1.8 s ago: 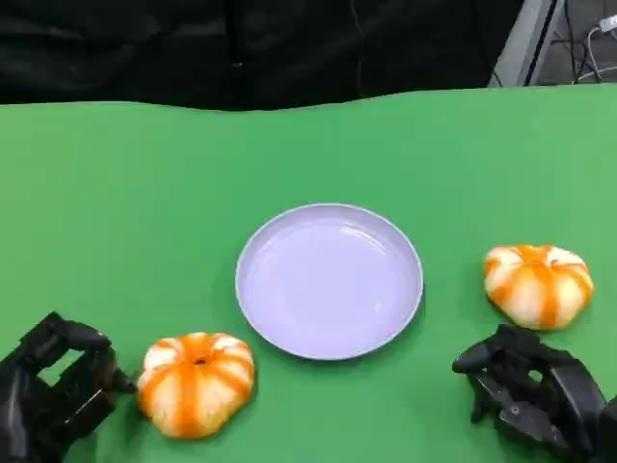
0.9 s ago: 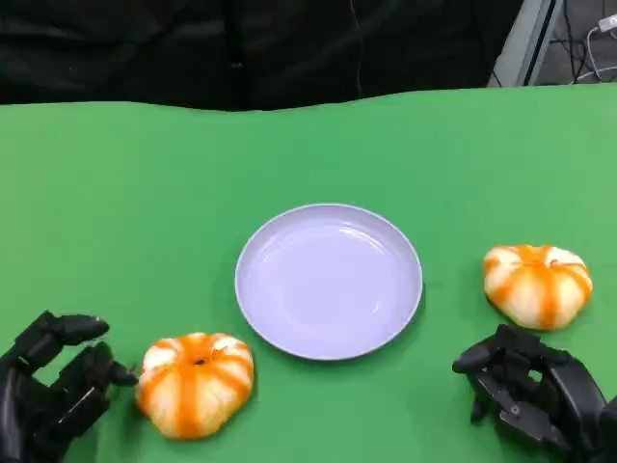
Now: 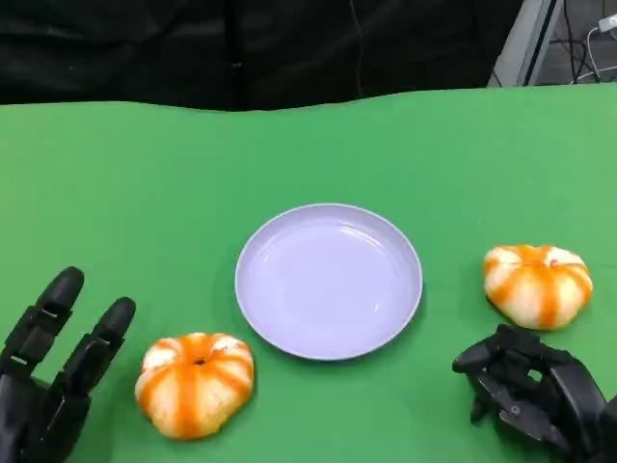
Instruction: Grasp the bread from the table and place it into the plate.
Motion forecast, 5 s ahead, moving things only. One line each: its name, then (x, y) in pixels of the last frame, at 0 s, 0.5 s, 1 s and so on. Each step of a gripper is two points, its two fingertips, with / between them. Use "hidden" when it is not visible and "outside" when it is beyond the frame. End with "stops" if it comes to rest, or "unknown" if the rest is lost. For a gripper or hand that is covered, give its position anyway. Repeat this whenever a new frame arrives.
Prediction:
orange striped bread bun: (196, 384) (196, 384) (196, 384) (196, 384) (196, 381) (194, 380) (193, 378) (193, 370) (191, 356) (189, 330) (187, 297)
left gripper: (99, 344)/(76, 271) (168, 387)/(148, 273) (210, 431)/(216, 304) (212, 443)/(228, 346) (207, 417)/(229, 341) (201, 407)/(228, 342) (196, 403)/(227, 345) (192, 397)/(226, 340) (190, 387)/(221, 334) (192, 368)/(216, 315) (195, 344)/(214, 287)

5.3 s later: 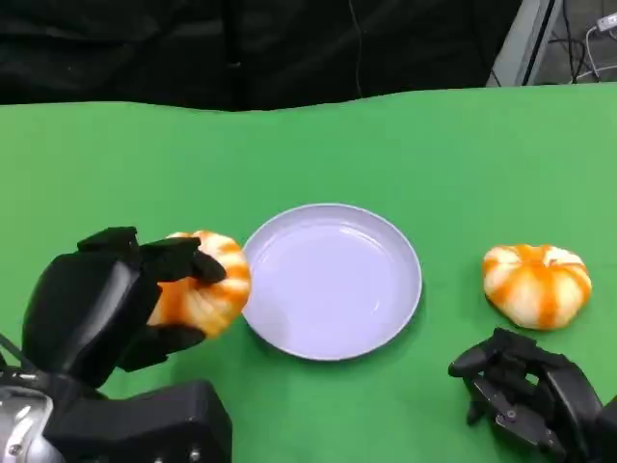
orange striped bread bun: (197, 286) (251, 266) (284, 265) (318, 268) (340, 293) (348, 296) (351, 302) stops
left gripper: (203, 335)/(224, 277) (257, 313)/(277, 256) (292, 311)/(311, 257) (322, 309)/(345, 255) (332, 326)/(366, 272) (328, 322)/(363, 254) (337, 306)/(349, 212) (297, 257)/(301, 159) (231, 249)/(246, 147) (140, 292)/(168, 188) (83, 319)/(96, 228)
right gripper: (473, 380)/(449, 371) (469, 379)/(445, 369) (465, 382)/(440, 372) (462, 385)/(437, 376) (461, 386)/(436, 377) (461, 385)/(436, 375) (461, 385)/(436, 375) (461, 385)/(436, 375) (462, 384)/(437, 375) (467, 382)/(442, 373) (471, 381)/(447, 372)

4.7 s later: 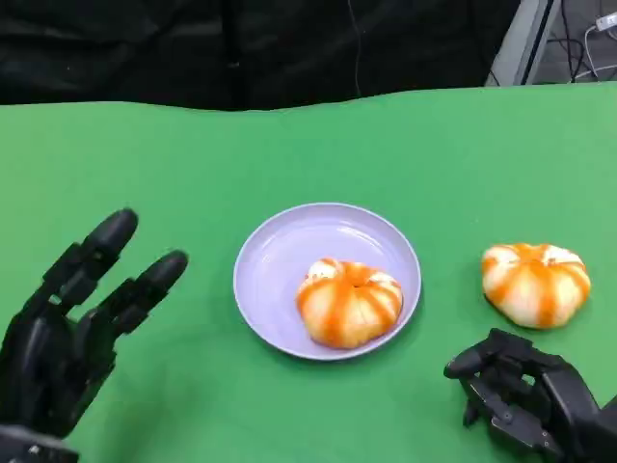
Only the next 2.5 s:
left gripper: (98, 316)/(130, 212) (74, 321)/(74, 239) (55, 324)/(54, 269) (45, 327)/(58, 299) (45, 331)/(53, 317) (45, 332)/(53, 317)

